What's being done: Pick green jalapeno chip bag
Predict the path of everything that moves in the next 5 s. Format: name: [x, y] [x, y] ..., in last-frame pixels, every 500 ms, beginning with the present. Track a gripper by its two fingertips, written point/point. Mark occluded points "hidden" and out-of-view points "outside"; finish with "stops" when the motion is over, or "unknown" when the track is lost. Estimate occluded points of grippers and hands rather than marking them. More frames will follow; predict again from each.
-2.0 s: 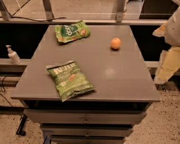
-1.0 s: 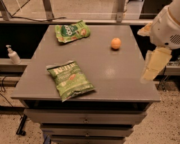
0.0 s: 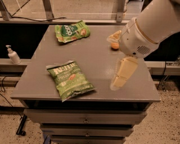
green jalapeno chip bag: [70, 80] [70, 80] [70, 80] [70, 80] [70, 80] [70, 74] [70, 72] stops
robot gripper: [114, 88]/[108, 39] [100, 89]/[99, 45] [86, 90]/[91, 51] [75, 92]/[85, 58] [71, 96]/[82, 68] [73, 88]/[82, 68] [74, 84]/[82, 69] [76, 82]/[81, 70] [77, 80]/[81, 71] stops

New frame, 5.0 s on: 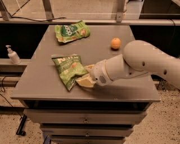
robot gripper: [77, 80]/[81, 71] [75, 84]/[81, 70] [73, 93]/[82, 69] [72, 99]/[83, 67] [75, 96]/[86, 61] [74, 84]/[81, 53] [72, 74]/[75, 56] [75, 87]/[81, 50] [78, 89]/[85, 51] [79, 88]/[86, 56] [80, 81]/[85, 60]

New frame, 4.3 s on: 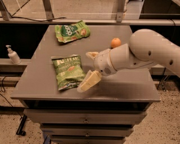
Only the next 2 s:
green jalapeno chip bag: [70, 73] [70, 71] [71, 70] [70, 66] [67, 55]
robot gripper: [79, 90]/[87, 54] [80, 83]/[85, 59] [80, 77]/[84, 63] [79, 68]/[82, 62] [75, 55]/[79, 50]

